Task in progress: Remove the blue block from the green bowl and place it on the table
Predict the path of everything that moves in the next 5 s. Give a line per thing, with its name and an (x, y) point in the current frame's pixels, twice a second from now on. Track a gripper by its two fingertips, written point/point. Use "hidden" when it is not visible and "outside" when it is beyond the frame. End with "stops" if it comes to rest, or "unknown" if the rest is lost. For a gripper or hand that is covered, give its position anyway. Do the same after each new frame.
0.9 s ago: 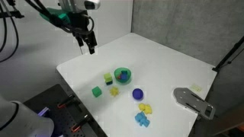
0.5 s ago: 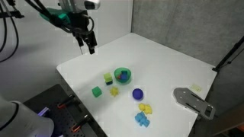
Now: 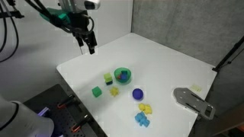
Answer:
gripper: (92, 54)/(82, 47) (92, 54)/(82, 47) (92, 54)/(82, 47) (98, 47)/(88, 41) (109, 45)/(99, 40) (117, 52)/(110, 47) (123, 62)/(117, 56) (125, 67)/(120, 62) (124, 69)/(119, 64) (125, 74)/(121, 69) (125, 78)/(121, 74)

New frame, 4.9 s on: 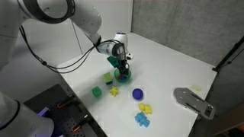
blue block: (124, 77) (125, 78) (126, 76) (126, 71) (124, 69) (125, 72) (127, 85) (125, 102) (123, 106) (122, 110) (122, 110)
gripper: (125, 78)/(121, 73) (124, 78)/(122, 76) (124, 75)/(123, 75) (125, 70)/(124, 69) (121, 66)/(121, 65) (123, 70)/(123, 69) (125, 84)/(125, 83) (123, 100)/(123, 99) (125, 107)/(123, 103) (127, 100)/(122, 93) (126, 84)/(121, 77)

